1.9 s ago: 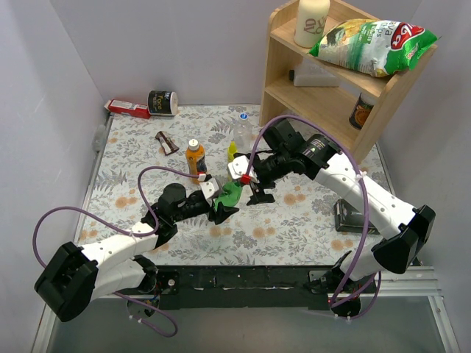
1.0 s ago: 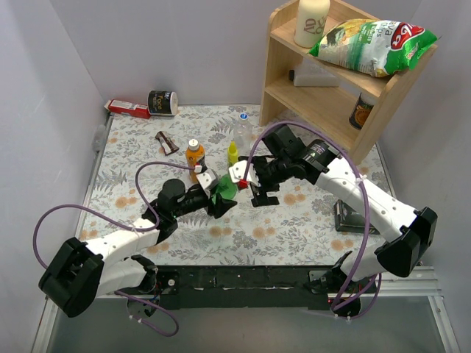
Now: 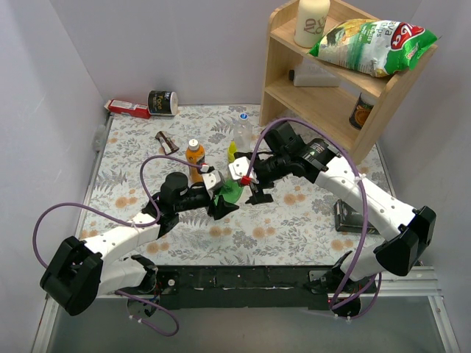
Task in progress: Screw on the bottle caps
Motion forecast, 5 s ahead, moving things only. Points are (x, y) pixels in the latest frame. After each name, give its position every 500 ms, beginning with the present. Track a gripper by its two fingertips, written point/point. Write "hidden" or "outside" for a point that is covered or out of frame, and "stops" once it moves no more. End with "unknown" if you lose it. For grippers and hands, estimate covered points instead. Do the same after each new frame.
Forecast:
green plastic bottle: (230, 190) (228, 185) (229, 181) (231, 180) (233, 182) (236, 180) (233, 177) (230, 184) (230, 188) (229, 185) (229, 174)
robot's left gripper: (233, 191)/(239, 205) (232, 190)/(238, 203) (228, 180)/(235, 192) (229, 186)/(233, 200) (232, 186)/(236, 199) (232, 183)/(238, 196) (227, 175)/(233, 189) (222, 186)/(225, 202) (225, 186)/(227, 202) (226, 185)/(228, 201) (220, 173)/(227, 187)
robot's right gripper: (245, 202)/(235, 174) (247, 198)/(239, 170) (255, 201)/(252, 175) (245, 195)/(238, 166) (248, 194)/(242, 164) (249, 190)/(248, 162) (250, 180)/(252, 155) (263, 190)/(257, 167) (256, 189)/(250, 172) (253, 185)/(249, 176) (241, 169)/(241, 162)

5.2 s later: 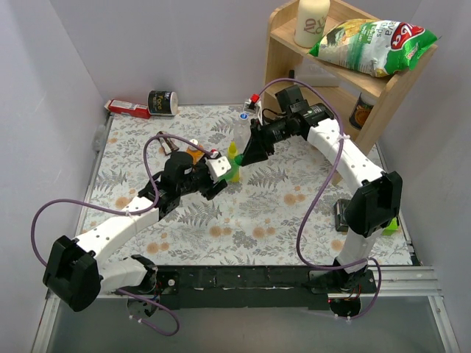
green plastic bottle: (229, 169) (227, 184) (229, 187) (229, 188) (227, 185) (227, 179) (227, 173) (228, 170) (237, 173) (262, 179) (262, 183)
robot's left gripper: (219, 170)/(227, 184) (222, 185)/(227, 200) (227, 188)/(229, 204) (227, 188)/(229, 204) (226, 179)/(230, 194) (223, 172)/(231, 185) (228, 170)/(236, 183) (230, 171)/(238, 185) (221, 168)/(235, 190) (209, 209)/(215, 235) (208, 214)/(214, 239)
robot's right gripper: (240, 163)/(240, 159) (261, 178)/(255, 150) (254, 185)/(245, 168) (248, 184)/(241, 175) (239, 172)/(235, 164) (231, 159)/(231, 153) (227, 156)/(227, 148) (220, 157)/(220, 151) (225, 157)/(225, 150) (255, 167)/(255, 161) (254, 175)/(254, 168)

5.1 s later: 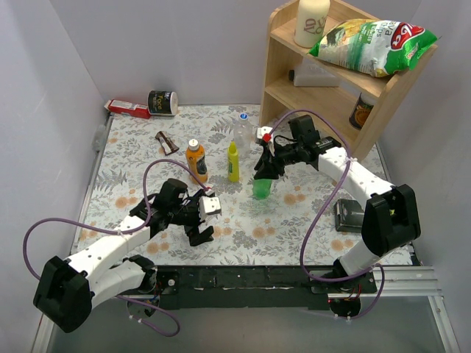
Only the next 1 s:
robot's right gripper: (254, 176)/(254, 169) (254, 179)/(255, 167) (255, 172)/(261, 152)

